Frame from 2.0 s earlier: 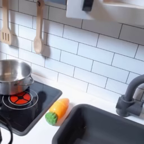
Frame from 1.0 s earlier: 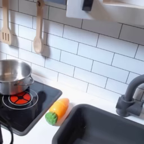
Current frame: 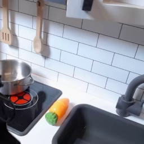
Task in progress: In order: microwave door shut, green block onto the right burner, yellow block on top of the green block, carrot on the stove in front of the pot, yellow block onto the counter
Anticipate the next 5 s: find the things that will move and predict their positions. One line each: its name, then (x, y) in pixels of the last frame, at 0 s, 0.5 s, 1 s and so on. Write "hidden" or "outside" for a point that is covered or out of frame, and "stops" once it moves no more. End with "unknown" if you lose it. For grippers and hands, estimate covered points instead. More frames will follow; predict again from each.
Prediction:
gripper: outside outside (4, 104) (5, 98) (7, 100) (7, 91) (9, 74) (14, 67) (7, 52) outside outside

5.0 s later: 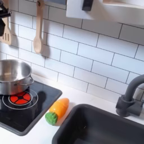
gripper: outside (3, 21) (6, 10) (8, 4) outside outside outside outside outside outside outside

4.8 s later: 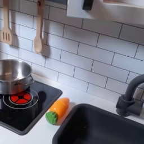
gripper: outside outside outside (18, 2) (14, 16) (2, 46) outside outside outside outside outside

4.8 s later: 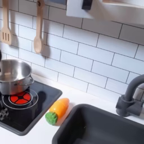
white microwave door: (107, 10) (107, 10) (107, 10) (107, 10) (107, 10) (107, 10) (107, 10) (107, 10) (107, 10) (108, 9) (109, 8)
gripper: outside outside outside outside (12, 112) (29, 107) (43, 109) (60, 98) (69, 91) (70, 90) (75, 85)

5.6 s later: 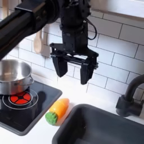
white microwave door: (112, 6) (116, 5) stops
gripper: (76, 74) (75, 64) (75, 67) (70, 67) (47, 72) (14, 89) outside outside outside outside outside

